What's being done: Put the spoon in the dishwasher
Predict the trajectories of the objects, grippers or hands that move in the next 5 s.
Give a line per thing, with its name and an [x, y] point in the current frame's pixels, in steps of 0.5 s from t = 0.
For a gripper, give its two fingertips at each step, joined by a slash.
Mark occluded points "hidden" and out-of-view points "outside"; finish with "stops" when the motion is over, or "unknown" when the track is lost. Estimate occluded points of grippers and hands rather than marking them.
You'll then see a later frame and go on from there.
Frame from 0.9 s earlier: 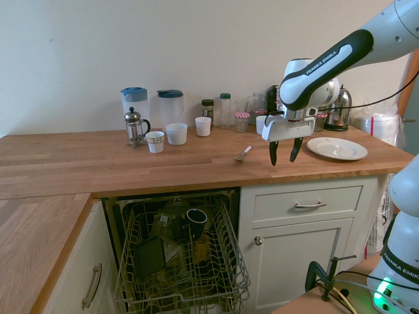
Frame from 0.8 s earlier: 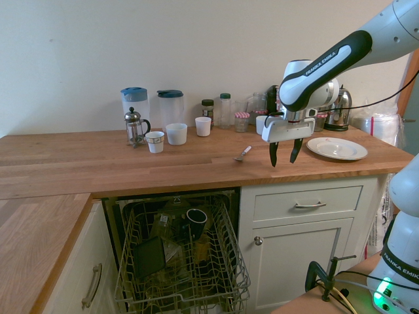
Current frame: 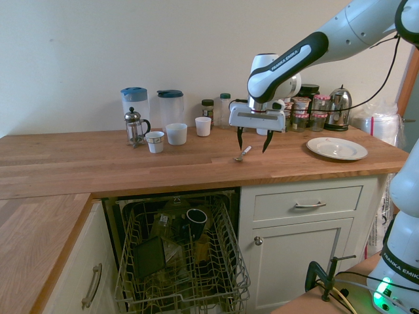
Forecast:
white-handled spoon: [243, 154] [243, 154] [243, 154] [243, 154] [243, 154] [242, 154] [241, 153] [242, 148] [235, 140] [219, 153] [209, 166]
robot gripper: [241, 150]/[263, 152] [237, 150]/[257, 154] [234, 150]/[251, 156] [233, 153]/[250, 158] [232, 154]/[247, 158] [233, 155]/[243, 157] [237, 154]/[241, 155] [239, 149]/[242, 150] [233, 142]/[236, 143] [218, 157]/[221, 157] [209, 170]/[212, 170]

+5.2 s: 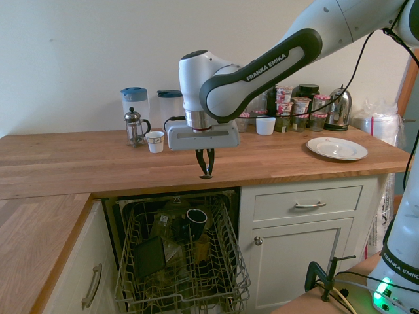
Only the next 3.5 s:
white-handled spoon: [207, 170] [204, 196] [205, 218] [206, 239] [207, 250] [204, 262] [202, 273] [202, 273]
robot gripper: [206, 175]/[210, 175] [202, 200]/[206, 200] [202, 222]/[207, 222] [203, 243]/[208, 243] [205, 255]/[210, 254] [203, 259]/[210, 259] [200, 263]/[209, 262] [197, 245]/[217, 243]

